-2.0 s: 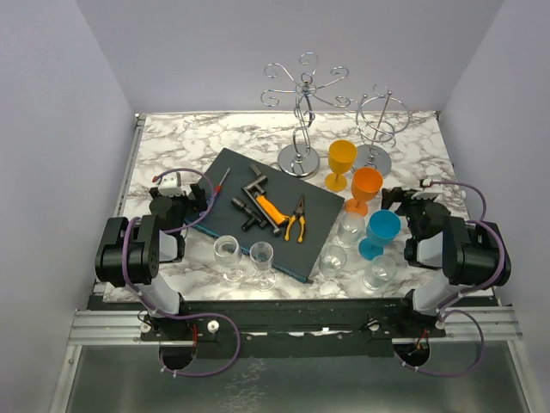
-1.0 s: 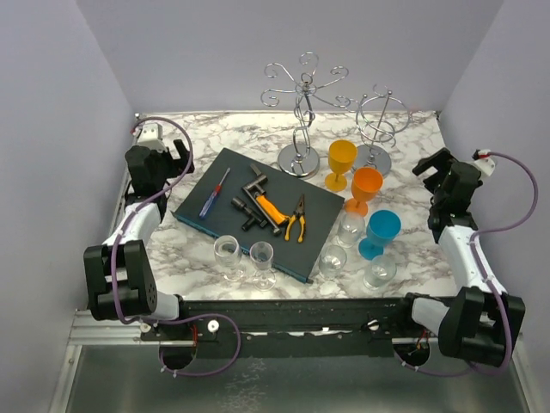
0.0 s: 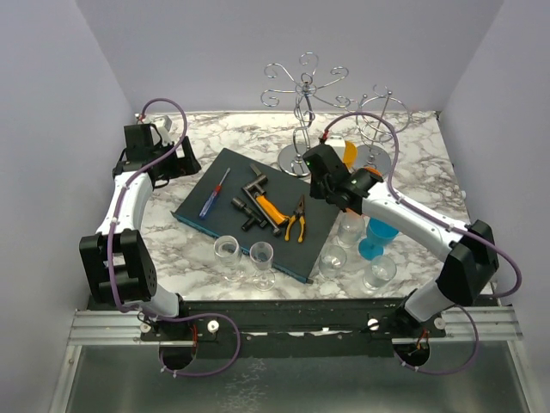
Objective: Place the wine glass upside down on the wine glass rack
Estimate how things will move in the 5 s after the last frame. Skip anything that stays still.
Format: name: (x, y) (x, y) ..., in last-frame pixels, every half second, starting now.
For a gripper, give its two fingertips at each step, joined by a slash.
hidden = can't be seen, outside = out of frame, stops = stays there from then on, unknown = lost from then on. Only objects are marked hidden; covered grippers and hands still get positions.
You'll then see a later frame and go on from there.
dark flat tool tray: (260, 212) (260, 212) (260, 212) (260, 212) (260, 212) (260, 212) (260, 212) (260, 212) (260, 212) (245, 207) (209, 195)
robot's left gripper: (173, 171)/(199, 166) (172, 170)/(198, 167) (171, 172)/(198, 170) (175, 174)/(200, 173) (178, 174)/(203, 173) (178, 178)/(201, 177) (175, 196)/(198, 197) (169, 203)/(181, 205) (167, 216)/(183, 220) (168, 203)/(184, 205) (169, 199)/(185, 201)
robot's right gripper: (316, 186)/(318, 186) (321, 214)/(322, 214) (323, 218)/(323, 218) (335, 225)/(335, 225) (344, 236)/(344, 236) (334, 231)/(334, 231) (334, 231)/(334, 231) (335, 231)/(335, 231) (334, 231)/(334, 231) (325, 226)/(325, 226) (274, 209)/(274, 209)

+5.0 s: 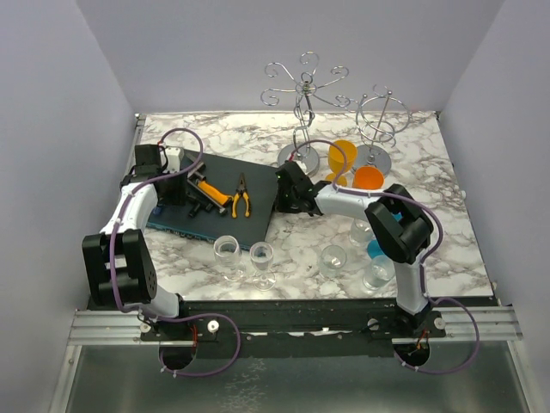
robot's left gripper: (169, 199)/(185, 201) (155, 205)/(170, 208) (134, 223)/(148, 225) (130, 228)/(144, 230) (117, 199)/(136, 198) (138, 202)/(144, 202) (166, 206)/(171, 207) (153, 188)/(173, 193) (140, 240)/(145, 240) (137, 235)/(141, 235) (135, 223)/(138, 223)
robot's right gripper: (274, 208)/(275, 208) (273, 192)/(273, 192) (273, 160)/(273, 160) (273, 168)/(273, 168) (263, 172)/(265, 171) (264, 175)/(266, 175) (258, 160)/(261, 159) (261, 160)/(264, 159) (267, 160)/(268, 160) stops

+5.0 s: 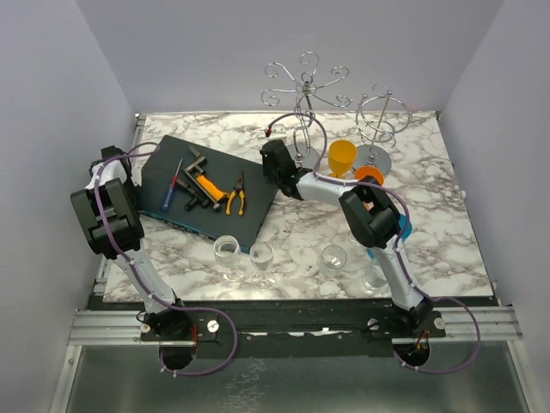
dark flat tool tray: (206, 191) (209, 176) (209, 176) (209, 176) (209, 176) (209, 176) (209, 176) (209, 176) (207, 177) (205, 179) (204, 182)
robot's left gripper: (135, 224)/(138, 224) (134, 189)/(137, 189) (134, 187)/(138, 187) (146, 178)/(150, 178) (143, 182)/(147, 182) (142, 183)/(146, 182) (139, 179)/(143, 178) (132, 195)/(135, 195) (136, 188)/(139, 187) (136, 188)/(139, 187) (132, 185)/(135, 184)
robot's right gripper: (266, 163)/(266, 163) (263, 170)/(263, 170) (239, 192)/(239, 192) (267, 172)/(267, 172) (271, 166)/(271, 166) (280, 167)/(280, 167) (271, 168)/(271, 168) (267, 169)/(267, 169) (264, 171)/(264, 171) (261, 174)/(261, 174) (260, 176)/(260, 176)

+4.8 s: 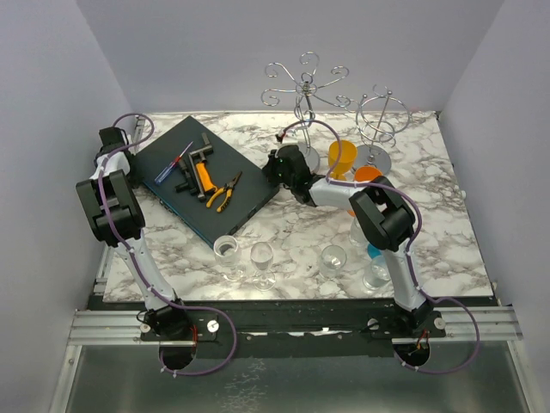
dark flat tool tray: (205, 179) (202, 186) (201, 187) (201, 188) (200, 188) (200, 188) (200, 188) (200, 188) (200, 189) (191, 187) (175, 188)
robot's left gripper: (135, 187)/(138, 186) (130, 185)/(134, 184) (131, 188)/(135, 187) (128, 185)/(132, 184) (125, 180)/(128, 180) (125, 180)/(129, 179) (125, 179)/(129, 179) (125, 179)/(129, 179) (127, 181)/(130, 180) (126, 171)/(129, 170) (127, 154)/(131, 153)
robot's right gripper: (260, 174)/(260, 174) (257, 184)/(257, 184) (258, 190)/(258, 190) (256, 192)/(256, 192) (252, 187)/(252, 187) (261, 193)/(261, 193) (268, 187)/(269, 187) (272, 190)/(272, 190) (265, 202)/(265, 202) (250, 206)/(250, 206) (221, 225)/(221, 225)

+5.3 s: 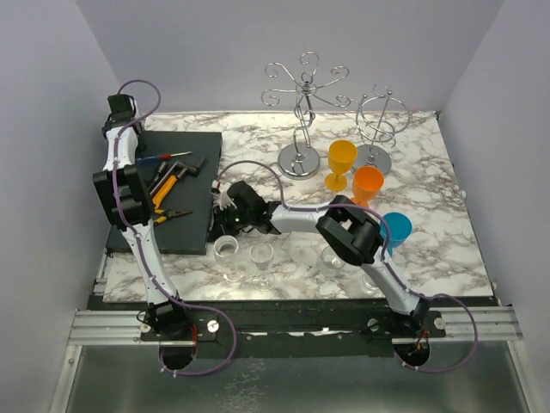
tall chrome wine glass rack: (302, 119) (302, 119) (304, 119) (306, 120) (306, 121) (306, 121) (306, 121) (306, 121) (300, 131) (294, 143) (287, 156)
robot's left gripper: (133, 152)/(139, 151) (163, 137)/(176, 136) (216, 174)/(226, 174) (222, 187)/(229, 188) (222, 181)/(229, 182) (207, 166)/(231, 168) (199, 139)/(224, 138) (198, 138)/(224, 136) (197, 140)/(223, 137) (197, 141)/(223, 138) (196, 149)/(222, 146)
robot's right gripper: (210, 241)/(210, 240) (250, 216)/(250, 216) (266, 191)/(267, 191) (277, 164)/(278, 164) (282, 146)/(285, 146) (282, 91)/(307, 86) (300, 84)/(328, 79) (305, 76)/(318, 73) (304, 76)/(305, 75) (290, 96)/(290, 95) (281, 122)/(281, 121)

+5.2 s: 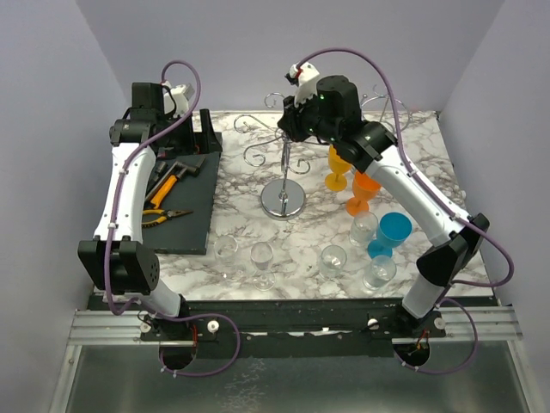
clear wine glass: (332, 261) (332, 261) (332, 261) (332, 261) (332, 261) (331, 260) (324, 242) (306, 207) (285, 188) (263, 170) (249, 158)
robot's left gripper: (194, 151)/(221, 149) (191, 152)/(219, 151) (182, 154)/(211, 152) (177, 156)/(207, 155) (175, 156)/(205, 155) (174, 156)/(204, 156) (177, 152)/(207, 152) (195, 152)/(220, 156) (217, 159)/(239, 170) (217, 160)/(237, 171) (222, 166)/(238, 175)
robot's right gripper: (277, 124)/(281, 121) (278, 132)/(301, 120) (307, 204)/(331, 197) (315, 255)/(338, 251) (312, 259)/(333, 258) (314, 261)/(322, 261) (317, 245)/(319, 245) (304, 192)/(306, 192) (262, 158)/(264, 158) (251, 156)/(253, 156) (241, 154)/(243, 154)

